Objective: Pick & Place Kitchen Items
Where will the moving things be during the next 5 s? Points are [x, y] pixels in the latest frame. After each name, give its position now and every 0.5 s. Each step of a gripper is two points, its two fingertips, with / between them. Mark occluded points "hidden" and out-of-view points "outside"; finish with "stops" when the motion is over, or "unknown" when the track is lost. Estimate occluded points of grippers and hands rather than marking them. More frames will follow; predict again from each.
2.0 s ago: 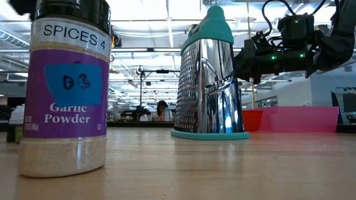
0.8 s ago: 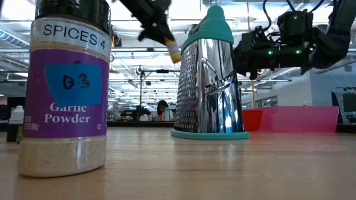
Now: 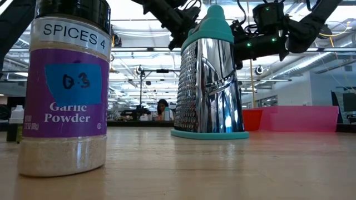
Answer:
small yellow bottle: hidden hidden hidden hidden [238, 78] [240, 91] [236, 93] hidden hidden hidden hidden
robot's left gripper: [200, 47]/[203, 43] [207, 46]/[210, 42] [206, 49]/[212, 41] [195, 58]/[201, 52] [189, 60]/[195, 55] [179, 53]/[184, 48] [164, 41]/[168, 35] [152, 29]/[155, 23] [152, 27]/[155, 20] stops
robot's right gripper: [203, 57]/[208, 61] [201, 56]/[205, 59] [203, 58]/[205, 60] [207, 61]/[209, 62] [228, 76]/[230, 78] [229, 89]/[231, 90] [220, 96]/[222, 97] [212, 103]/[214, 104] [211, 102]/[215, 103] [211, 99]/[215, 101] [210, 96]/[215, 99]

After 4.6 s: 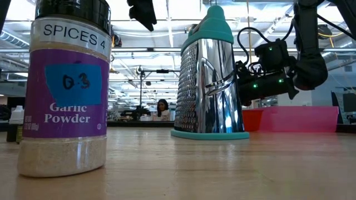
robot's left gripper: [152, 27]/[156, 20] [151, 26]/[154, 19] [138, 37]/[136, 29] [105, 63]/[96, 54] [90, 76]/[69, 63] [83, 99]/[65, 88] [80, 113]/[64, 103] [81, 122]/[66, 114] [77, 130]/[71, 128] [81, 127]/[77, 126] [100, 104]/[97, 102]
robot's right gripper: [211, 99]/[215, 101] [210, 96]/[215, 98] [219, 78]/[223, 81] [229, 63]/[232, 68] [229, 65]/[232, 70] [229, 66]/[232, 70] stops

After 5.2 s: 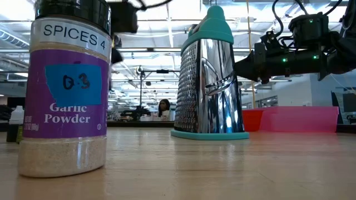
small red bottle with white cap: hidden [150, 19] [174, 13] hidden hidden hidden hidden hidden hidden [118, 127] [118, 127]
robot's left gripper: [112, 81]/[109, 79] [156, 20]/[155, 18] [180, 12]/[181, 11] [195, 28]/[196, 27] [208, 40]/[209, 39] [210, 44]/[212, 43] [210, 44]/[212, 43] [210, 44]/[212, 43] [207, 47]/[210, 44] [205, 47]/[209, 45] [154, 44]/[156, 43]
robot's right gripper: [229, 68]/[232, 72] [229, 68]/[232, 72] [229, 68]/[232, 72] [227, 60]/[230, 65] [209, 52]/[212, 56] [203, 53]/[207, 56] [204, 54]/[206, 55] [205, 55]/[206, 56] [205, 57]/[206, 57] [206, 59]/[206, 59] [213, 59]/[214, 59]

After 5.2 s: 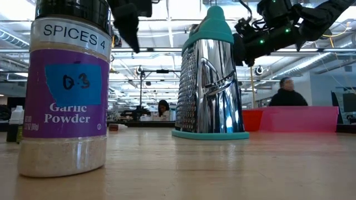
small red bottle with white cap: [118, 127] [118, 127] [118, 127] [118, 127] [118, 127] [118, 127] [122, 119] [143, 76] [164, 38] [180, 22] [185, 20]
robot's left gripper: [138, 50]/[138, 48] [121, 87]/[119, 88] [119, 99]/[118, 102] [119, 111]/[119, 115] [117, 118]/[117, 121] [117, 127]/[116, 130] [116, 129]/[116, 129] [143, 84]/[143, 84] [169, 29]/[170, 28] [183, 18]/[183, 16] [186, 15]/[187, 13]
robot's right gripper: [217, 64]/[217, 64] [216, 66]/[217, 66] [216, 66]/[216, 66] [216, 66]/[216, 66] [216, 66]/[216, 66] [216, 65]/[216, 65] [216, 64]/[216, 64] [212, 52]/[212, 52] [210, 26]/[209, 28] [210, 10]/[209, 17] [193, 15]/[193, 22]

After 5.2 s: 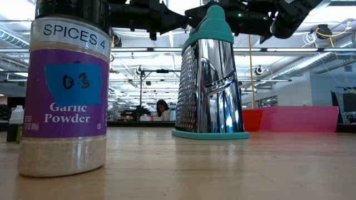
small red bottle with white cap: [185, 20] [185, 22] [185, 24] [188, 30] [238, 85] [245, 93] [249, 103] [247, 108] [246, 108] hidden hidden
robot's left gripper: [186, 15]/[187, 13] [186, 18]/[187, 16] [186, 19]/[187, 17] [175, 35]/[178, 34] [157, 57]/[159, 55] [157, 56]/[159, 55] [159, 53]/[162, 51] stops
robot's right gripper: [186, 14]/[186, 21] [184, 17]/[184, 19] [184, 18]/[184, 19] [198, 31]/[198, 33] [227, 71]/[228, 72] [245, 91]/[246, 92] [246, 100]/[247, 100] [243, 105]/[244, 105] [243, 106]/[245, 107] [242, 106]/[245, 107] [240, 99]/[243, 101]

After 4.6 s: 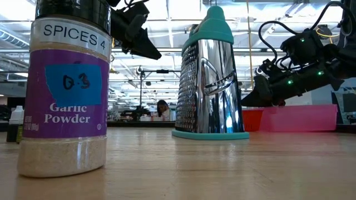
small dark bottle with white cap: [16, 124] [16, 124] [16, 124] [16, 124] [16, 124] [16, 124] [16, 124] [18, 118] [20, 112] [33, 98] [90, 54]
robot's left gripper: [159, 53]/[162, 52] [155, 50]/[157, 48] [118, 45]/[114, 40] [71, 78]/[62, 73] [33, 92]/[20, 85] [30, 92]/[17, 86] [22, 109]/[10, 105] [22, 121]/[9, 117] [29, 117]/[24, 115] [38, 114]/[35, 114] [92, 54]/[91, 53]
robot's right gripper: [242, 106]/[245, 107] [240, 99]/[243, 100] [236, 77]/[238, 80] [237, 64]/[238, 68] stops

